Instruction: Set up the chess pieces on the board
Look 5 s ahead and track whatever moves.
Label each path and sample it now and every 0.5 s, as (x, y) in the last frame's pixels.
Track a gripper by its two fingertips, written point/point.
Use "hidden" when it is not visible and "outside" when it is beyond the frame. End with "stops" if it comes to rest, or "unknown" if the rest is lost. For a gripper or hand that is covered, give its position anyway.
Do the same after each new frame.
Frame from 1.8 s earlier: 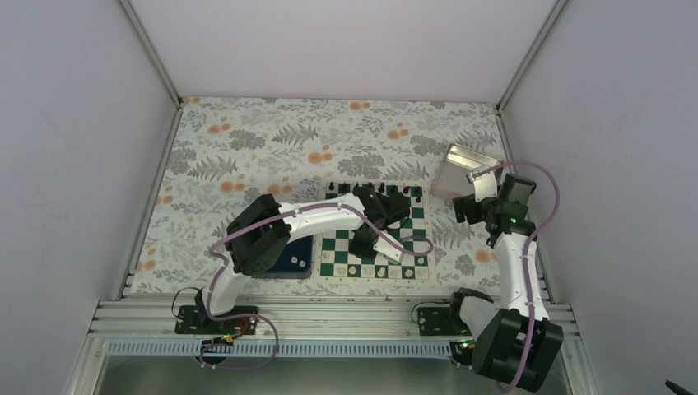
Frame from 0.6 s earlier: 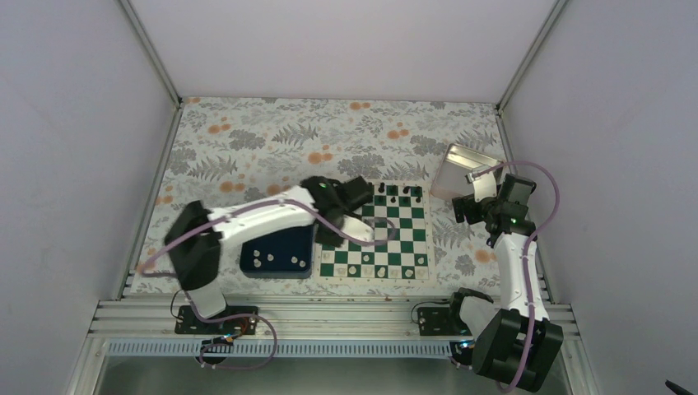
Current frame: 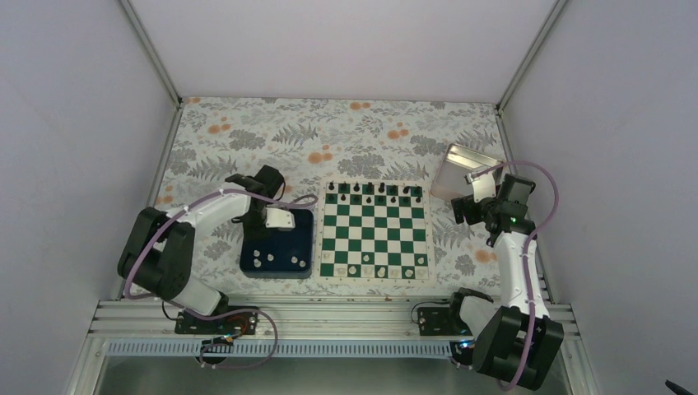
robot's left gripper: (258, 228)/(259, 236) (257, 226)/(258, 233) (256, 229)/(256, 233) (256, 229)/(256, 230) (315, 208)/(315, 209) (346, 240)/(346, 241) (343, 250)/(343, 251) (344, 255)/(344, 256) (343, 255)/(342, 258) (350, 244)/(347, 251) (297, 228)/(296, 235)

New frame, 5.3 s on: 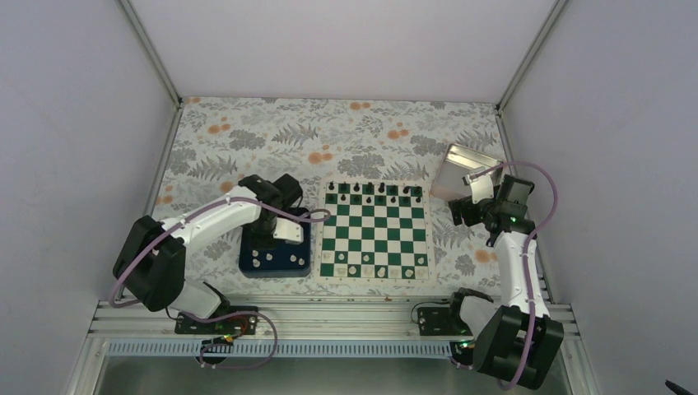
robot's left gripper: (263, 239)/(263, 247) (258, 244)/(259, 251) (257, 245)/(258, 252) (256, 244)/(257, 251) (256, 244)/(256, 251) (255, 246)/(256, 253) (254, 250)/(254, 253) (261, 232)/(261, 233) (321, 213)/(321, 215) (353, 248)/(352, 249) (354, 254)/(353, 255)

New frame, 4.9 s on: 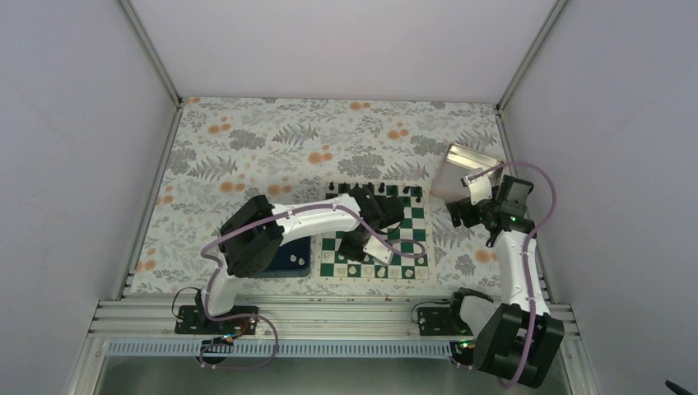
dark blue tray: (275, 242) (275, 242) (275, 242) (275, 242) (275, 242) (275, 242) (275, 242) (262, 243) (237, 248) (212, 253) (205, 252)
white chess piece: hidden hidden hidden hidden (256, 263) (256, 263) (256, 263) (246, 266) (227, 274) (208, 282) (206, 281)
robot's left gripper: (354, 253)/(353, 255) (353, 257)/(352, 258) (357, 256)/(356, 258) (356, 253)/(354, 258) (337, 208)/(335, 220) (247, 191)/(247, 191) (229, 184)/(229, 184) (199, 187)/(199, 187) (186, 204)/(186, 204) (179, 216)/(179, 216) (171, 226)/(171, 226)
robot's right gripper: (448, 205)/(479, 193) (448, 205)/(479, 193) (448, 205)/(479, 193) (448, 205)/(479, 193) (451, 194)/(482, 180) (365, 183)/(365, 183) (322, 228)/(322, 228) (292, 218)/(292, 217) (264, 236)/(264, 236) (276, 268)/(276, 268) (250, 267)/(250, 266)

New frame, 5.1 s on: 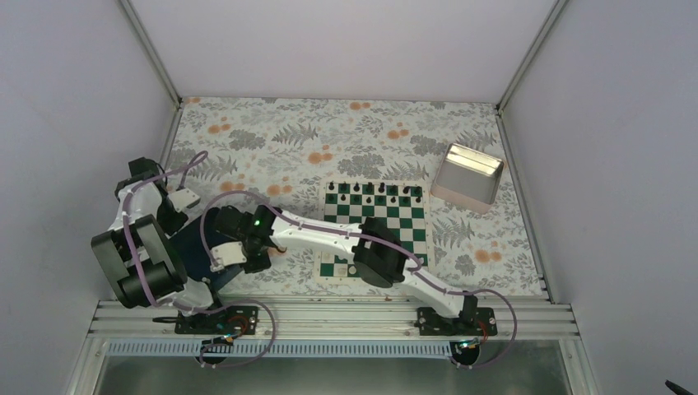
dark blue tray: (204, 252) (206, 241) (219, 237) (233, 232) (245, 228) stops
white chess piece: (206, 280) (219, 267) (237, 256) (256, 245) (271, 235) (273, 234) (274, 235) hidden hidden (278, 228) (278, 228)
robot's left gripper: (172, 227)/(172, 227) (174, 232)/(174, 232) (182, 234)/(182, 234) (194, 241)/(194, 241) (214, 253)/(214, 253) (186, 233)/(186, 233) (180, 193)/(180, 193) (202, 198)/(202, 198) (212, 216)/(212, 216) (219, 240)/(219, 240) (199, 189)/(199, 189)
robot's right gripper: (248, 263)/(248, 263) (251, 239)/(251, 239) (261, 212)/(261, 212) (266, 197)/(266, 197) (273, 190)/(273, 190) (288, 177)/(288, 177) (301, 234)/(301, 234) (289, 247)/(289, 246) (290, 242)/(290, 242) (294, 231)/(294, 231) (294, 220)/(294, 220)

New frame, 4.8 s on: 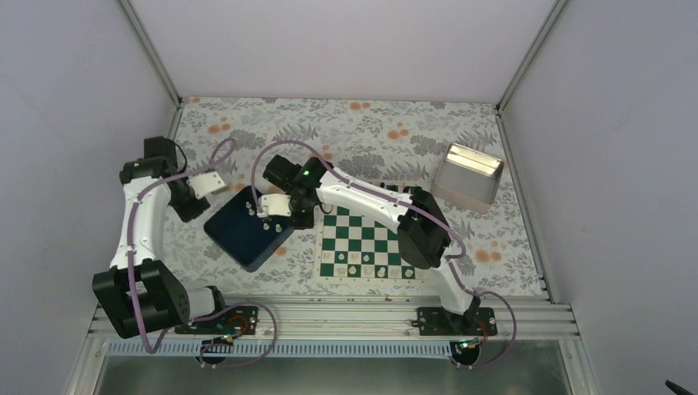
dark blue tray: (249, 228) (249, 228) (250, 229) (258, 236) (265, 242) (267, 243) (268, 244) (273, 246) stops
white chess piece: (278, 228) (278, 228) (279, 229) (286, 231) (293, 234) (294, 235) (294, 232) (292, 226) (290, 226) hidden hidden
robot's left gripper: (203, 207)/(203, 207) (209, 191)/(209, 191) (214, 215)/(214, 215) (217, 236)/(217, 236) (226, 248)/(226, 248) (226, 248)/(226, 248) (228, 251)/(228, 251) (235, 259)/(235, 259) (212, 242)/(213, 243) (191, 203)/(203, 214) (184, 190)/(212, 206)
robot's right gripper: (294, 222)/(294, 222) (296, 216)/(296, 215) (300, 210)/(300, 210) (298, 212)/(298, 212) (303, 215)/(303, 215) (316, 230)/(316, 230) (310, 230)/(310, 230) (308, 224)/(308, 224) (305, 222)/(305, 217) (292, 226)/(291, 209) (292, 233)/(290, 215)

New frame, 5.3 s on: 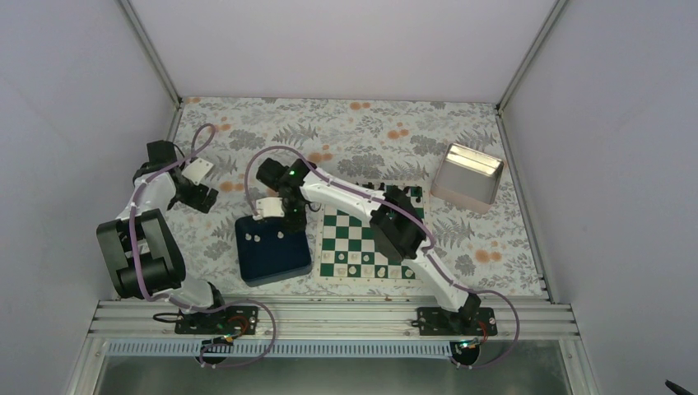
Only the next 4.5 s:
robot's right gripper: (290, 232)/(289, 214) (292, 229)/(291, 216) (292, 224)/(292, 221) (294, 219)/(293, 216) (325, 243)/(324, 241) (326, 263)/(325, 261) (324, 266)/(324, 263) (325, 269)/(324, 267) (325, 271)/(325, 268) (328, 274)/(326, 266)

